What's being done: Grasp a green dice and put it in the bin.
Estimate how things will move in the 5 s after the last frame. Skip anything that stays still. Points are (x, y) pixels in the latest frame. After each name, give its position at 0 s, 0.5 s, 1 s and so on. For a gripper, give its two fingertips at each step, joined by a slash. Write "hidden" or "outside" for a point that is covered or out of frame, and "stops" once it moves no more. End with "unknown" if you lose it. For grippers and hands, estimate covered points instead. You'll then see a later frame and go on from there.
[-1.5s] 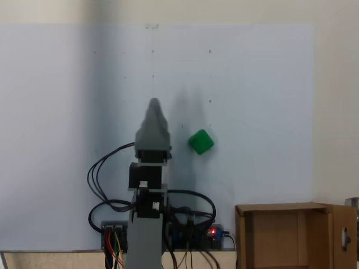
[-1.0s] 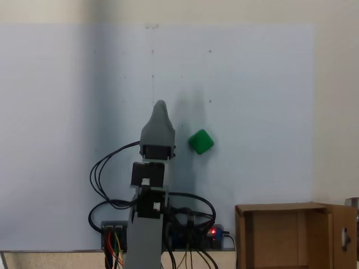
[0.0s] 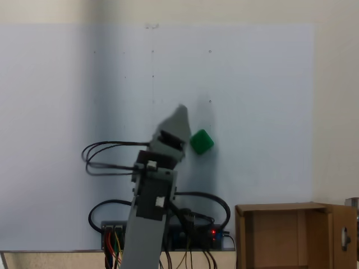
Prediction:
gray robot gripper: (182, 106)/(182, 105) (195, 118)/(196, 117) (208, 131)/(210, 128) (206, 138)/(212, 128) (204, 143)/(211, 128) (202, 146)/(211, 130) (200, 144)/(209, 128) (198, 143)/(208, 127) (198, 144)/(208, 127) (198, 144)/(208, 127) (196, 146)/(209, 128)

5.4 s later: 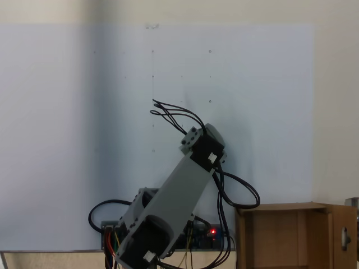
green dice: hidden hidden hidden (219, 128) (252, 171) (273, 207) (288, 240) (282, 249) (271, 253) (266, 255) (266, 255)
gray robot gripper: (195, 149)/(208, 133) (195, 149)/(207, 136) (203, 143)/(215, 129) (214, 135)/(228, 121) (246, 176)/(264, 168) (265, 212)/(285, 209) (279, 242)/(300, 245) (261, 172)/(275, 174) (235, 76)/(240, 76) (193, 37)/(194, 36) (160, 45)/(159, 45)

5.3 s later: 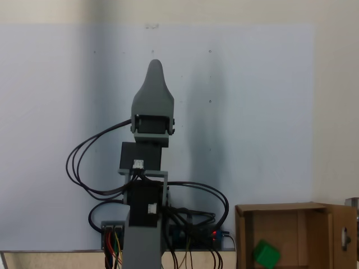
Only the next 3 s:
gray robot gripper: (156, 61)/(156, 60) (157, 63)/(156, 63) (158, 65)/(157, 66) (160, 76)/(156, 78) (160, 91)/(154, 96) (160, 100)/(152, 116) (160, 101)/(153, 128)

